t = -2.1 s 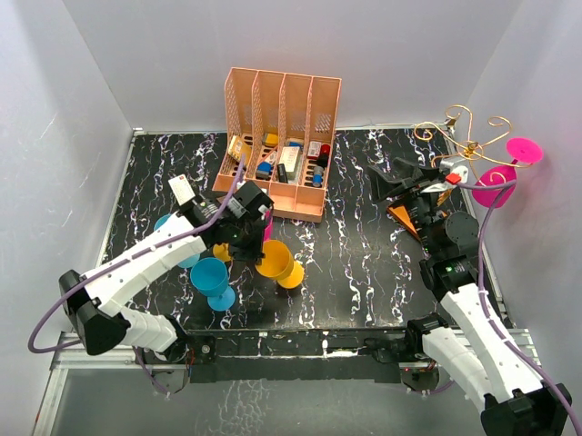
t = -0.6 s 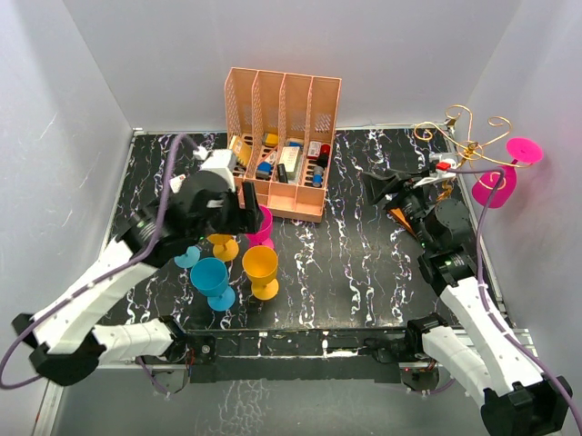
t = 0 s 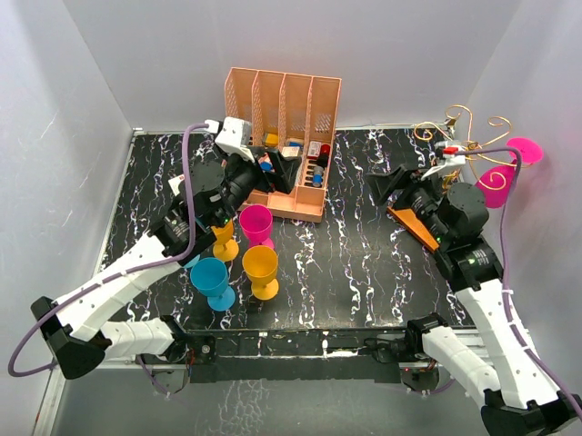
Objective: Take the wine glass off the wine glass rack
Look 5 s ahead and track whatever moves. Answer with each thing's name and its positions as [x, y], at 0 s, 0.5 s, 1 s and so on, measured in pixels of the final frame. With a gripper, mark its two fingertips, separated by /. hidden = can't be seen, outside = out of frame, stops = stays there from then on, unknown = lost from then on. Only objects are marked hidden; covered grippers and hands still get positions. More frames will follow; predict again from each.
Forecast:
robot's left gripper: [264, 148]/[299, 156] [254, 152]/[291, 163] [263, 169]/[299, 186] [253, 171]/[292, 194] [250, 171]/[290, 193] [247, 171]/[287, 192] stops
robot's right gripper: [367, 173]/[391, 172] [402, 122]/[435, 125] [471, 113]/[505, 113] [506, 136]/[530, 135] [502, 149]/[522, 145] [509, 148]/[526, 142] [511, 145]/[526, 138] [509, 148]/[523, 141] [514, 147]/[520, 144] [518, 145]/[521, 144] [526, 144]/[529, 142]

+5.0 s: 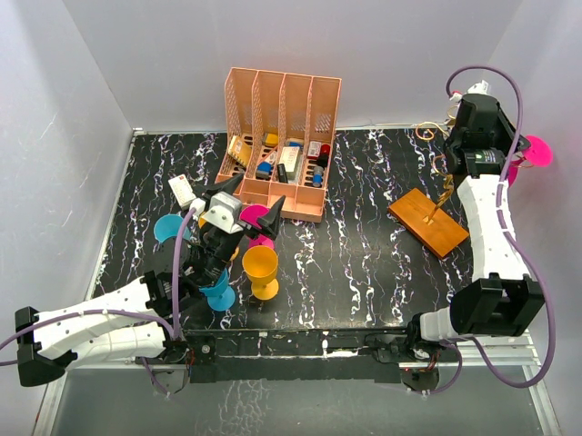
pink wine glass: [508, 166] [512, 169] [506, 160] [500, 150] [496, 142] [484, 112] [470, 83] [436, 61] [380, 84] [365, 136] [355, 161]
robot's left gripper: [244, 173]/[285, 194] [244, 174]/[284, 194] [244, 174]/[285, 195] [244, 174]/[285, 195] [244, 174]/[285, 195] [242, 174]/[283, 194] [242, 174]/[283, 194] [256, 178]/[295, 199] [267, 183]/[303, 205] [263, 176]/[301, 194] [246, 176]/[285, 186]
robot's right gripper: [526, 144]/[529, 142] [528, 150]/[531, 149] [515, 150]/[518, 149] [509, 139]/[512, 138] [512, 122]/[515, 121] [524, 113]/[527, 112] [514, 87]/[517, 86] [476, 57]/[478, 58] [412, 104]/[413, 105] [403, 146]/[404, 146] [391, 154]/[393, 154]

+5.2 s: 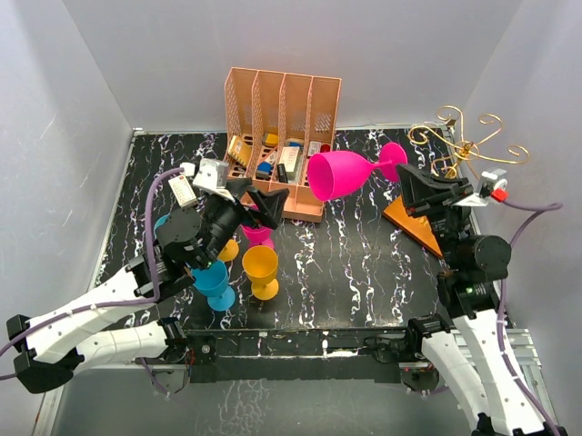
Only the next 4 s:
pink wine glass: [350, 173] [351, 185] [351, 197] [342, 212] [325, 230] [313, 240] [310, 243] stops
robot's left gripper: [253, 179]/[288, 188] [295, 185]/[320, 196] [319, 191]/[322, 191] [312, 206]/[314, 206] [305, 229]/[306, 229] [293, 235]/[295, 235] [285, 229]/[302, 233] [278, 182]/[308, 187] [239, 124]/[277, 127]
robot's right gripper: [399, 161]/[401, 161] [399, 177]/[401, 176] [399, 183]/[401, 182] [397, 190]/[433, 181] [406, 183]/[447, 174] [402, 186]/[444, 175] [394, 184]/[434, 173] [387, 159]/[427, 148] [380, 140]/[424, 130]

